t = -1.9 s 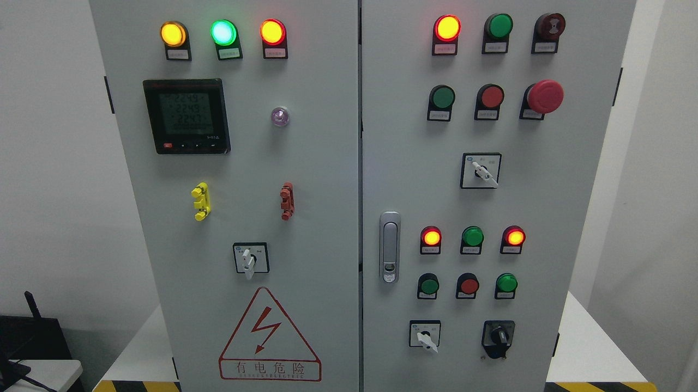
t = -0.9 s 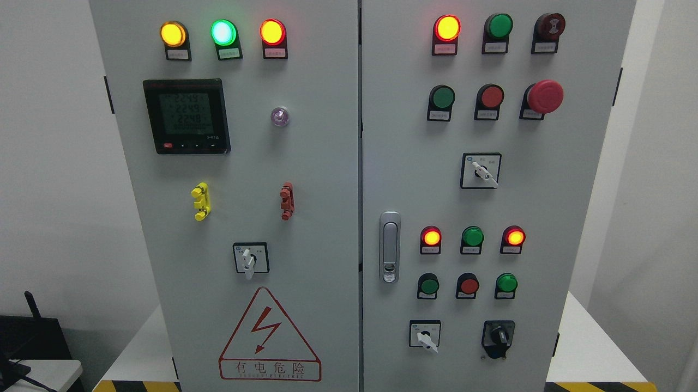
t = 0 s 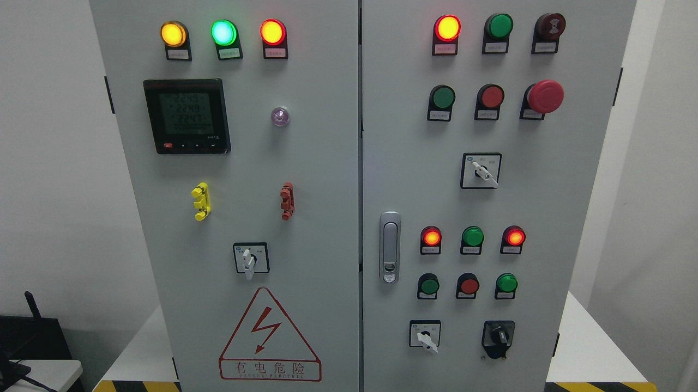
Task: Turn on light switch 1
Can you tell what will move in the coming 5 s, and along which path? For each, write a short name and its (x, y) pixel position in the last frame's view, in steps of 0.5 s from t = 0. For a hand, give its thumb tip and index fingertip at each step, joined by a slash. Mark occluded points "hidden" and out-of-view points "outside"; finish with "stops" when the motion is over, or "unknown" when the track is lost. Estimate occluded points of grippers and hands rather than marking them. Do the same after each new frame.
grey robot hand: outside outside outside outside outside outside (159, 388)/(164, 360) (175, 366)/(183, 342) (209, 335)/(214, 320) (240, 318)/(234, 316) (248, 308)/(240, 313)

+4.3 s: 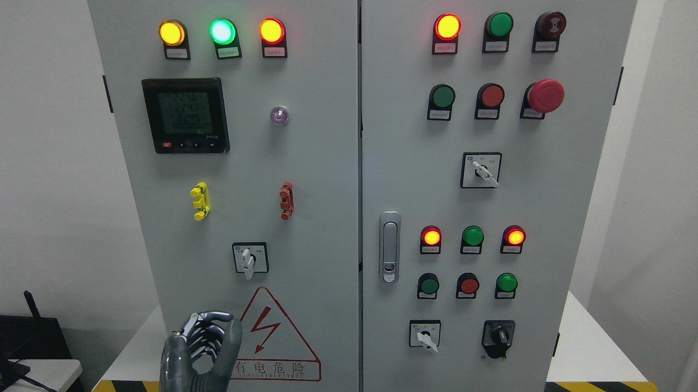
grey robot hand: (237, 321)/(231, 317) (245, 312)/(237, 314) (251, 302)/(242, 310) (250, 293)/(241, 302) (249, 285)/(239, 295) (249, 279)/(240, 288) (250, 273)/(241, 281) (250, 267)/(241, 275) (250, 265)/(241, 273) (252, 262)/(243, 272) (255, 260)/(244, 271)

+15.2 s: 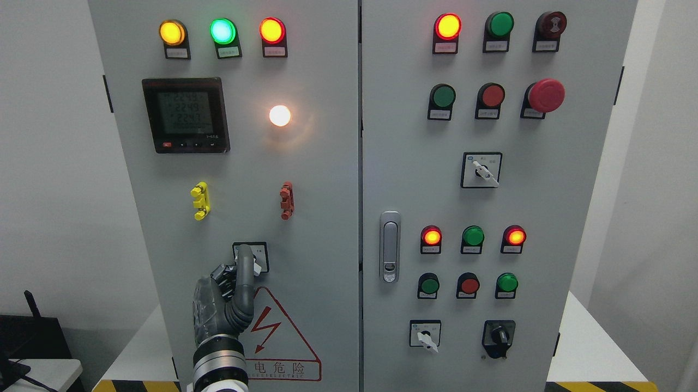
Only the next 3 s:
grey robot hand: (244, 245)/(238, 267) (244, 263)/(237, 282) (237, 311)/(254, 317) (176, 390)/(189, 383) outside outside outside

